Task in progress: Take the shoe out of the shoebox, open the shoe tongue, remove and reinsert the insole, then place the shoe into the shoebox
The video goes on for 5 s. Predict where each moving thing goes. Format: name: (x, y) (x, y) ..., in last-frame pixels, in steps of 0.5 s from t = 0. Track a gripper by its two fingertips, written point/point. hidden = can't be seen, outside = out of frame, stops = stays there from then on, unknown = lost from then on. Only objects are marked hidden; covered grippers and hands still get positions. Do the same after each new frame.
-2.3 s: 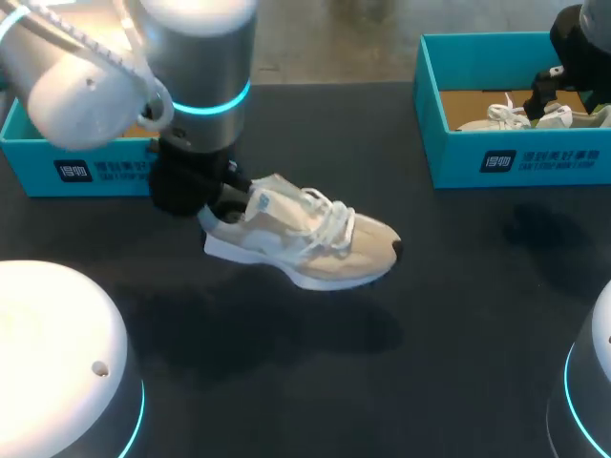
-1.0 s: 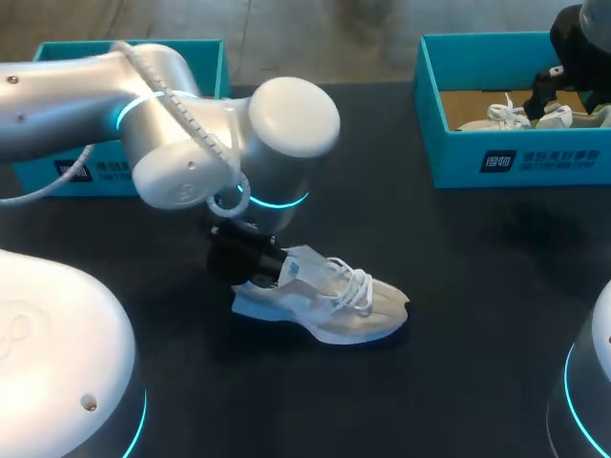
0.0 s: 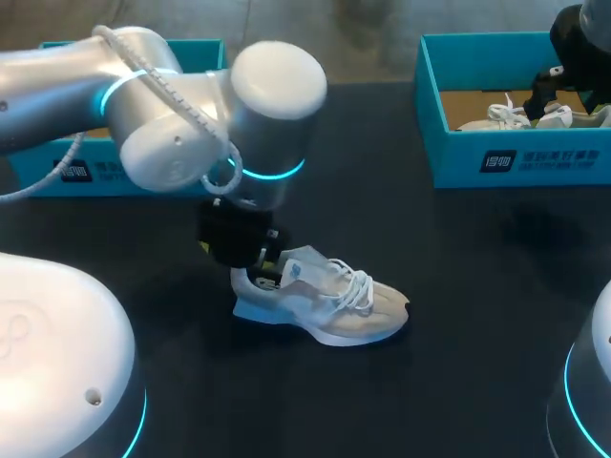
robot's left gripper: (259, 263)/(212, 249) (240, 239)/(185, 244) (195, 233)/(144, 254) (192, 230)/(143, 257) (174, 236)/(134, 275) (158, 249)/(132, 296) (152, 255)/(136, 302) (144, 261)/(139, 304) (146, 258)/(142, 302) (155, 255)/(151, 298) (158, 253)/(153, 295)

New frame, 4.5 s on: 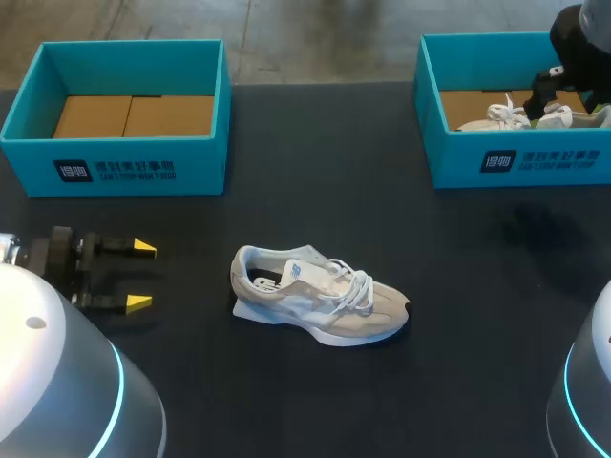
robot's left gripper: (155, 255)/(151, 298) (158, 253)/(153, 295) (158, 253)/(152, 295) (183, 251)/(174, 293) (211, 248)/(198, 289) (225, 253)/(214, 294) (237, 258)/(227, 298) (251, 260)/(241, 301) (262, 261)/(251, 301) (266, 267)/(256, 300) (261, 264)/(253, 299)

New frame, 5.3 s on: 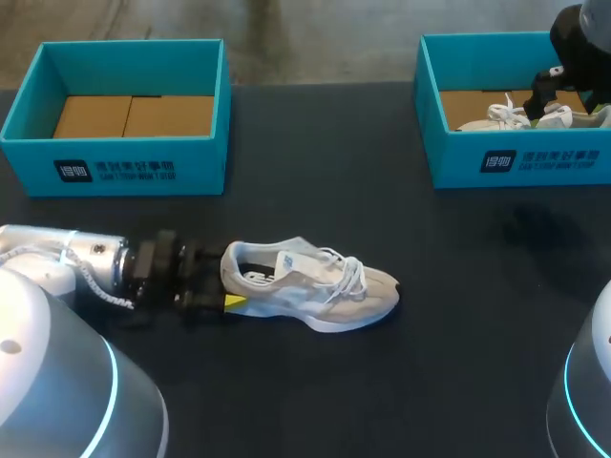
robot's right gripper: (533, 123)/(584, 111) (533, 123)/(584, 111) (533, 123)/(584, 111) (533, 123)/(584, 111) (533, 123)/(584, 111) (531, 124)/(582, 114) (478, 135)/(532, 133) (433, 154)/(489, 151) (396, 182)/(453, 177) (357, 209)/(413, 201) (318, 230)/(373, 224)

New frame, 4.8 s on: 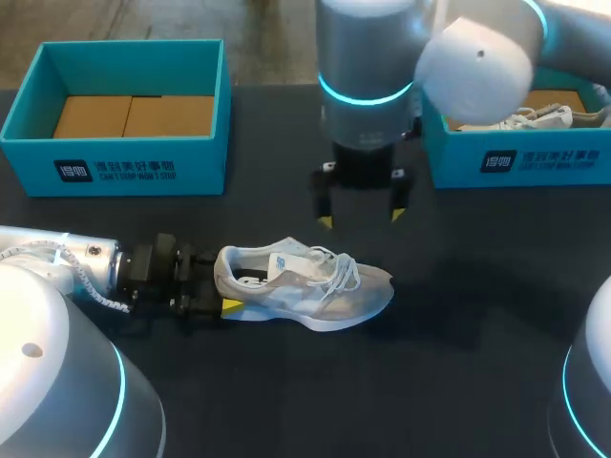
robot's right gripper: (334, 222)/(389, 216) (298, 241)/(352, 234) (282, 247)/(335, 239) (283, 246)/(337, 244) (272, 249)/(324, 245) (258, 268)/(309, 259) (267, 276)/(314, 263) (278, 283)/(322, 266) (289, 273)/(317, 260) (300, 264)/(302, 263) (331, 254)/(332, 254)

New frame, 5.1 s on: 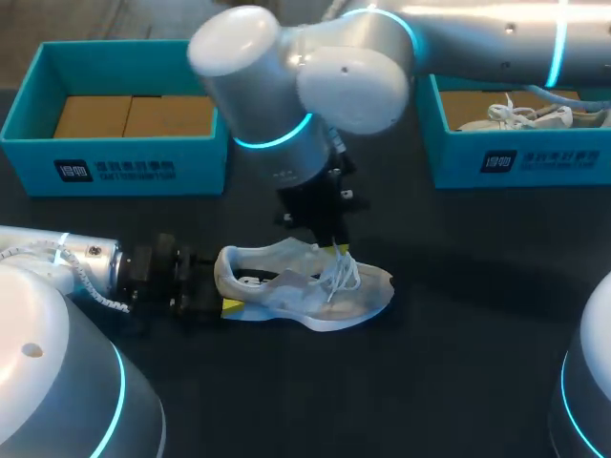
robot's right gripper: (340, 253)/(341, 252) (368, 256)/(370, 256) (373, 273)/(383, 275) (360, 267)/(390, 272) (338, 243)/(392, 247) (294, 222)/(350, 215) (262, 234)/(309, 203) (267, 253)/(296, 210) (280, 255)/(293, 211) (286, 246)/(292, 214) (282, 234)/(282, 234)

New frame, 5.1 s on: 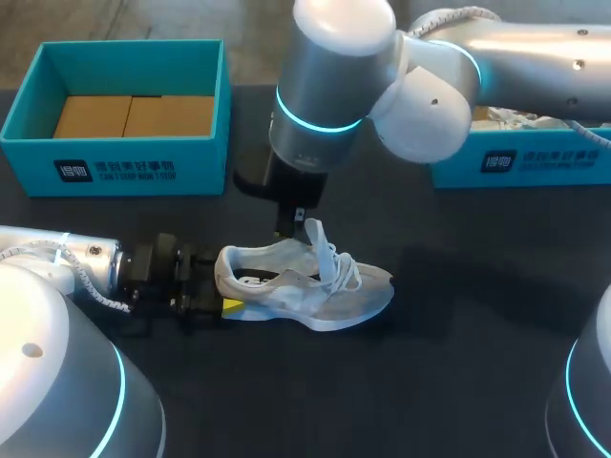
robot's right gripper: (282, 234)/(282, 234) (275, 249)/(275, 249) (272, 260)/(272, 260) (287, 273)/(287, 273) (288, 285)/(288, 285) (287, 293)/(291, 277) (286, 296)/(290, 280) (285, 292)/(286, 288) (286, 292)/(287, 290) (287, 291)/(287, 290) (298, 286)/(298, 285)

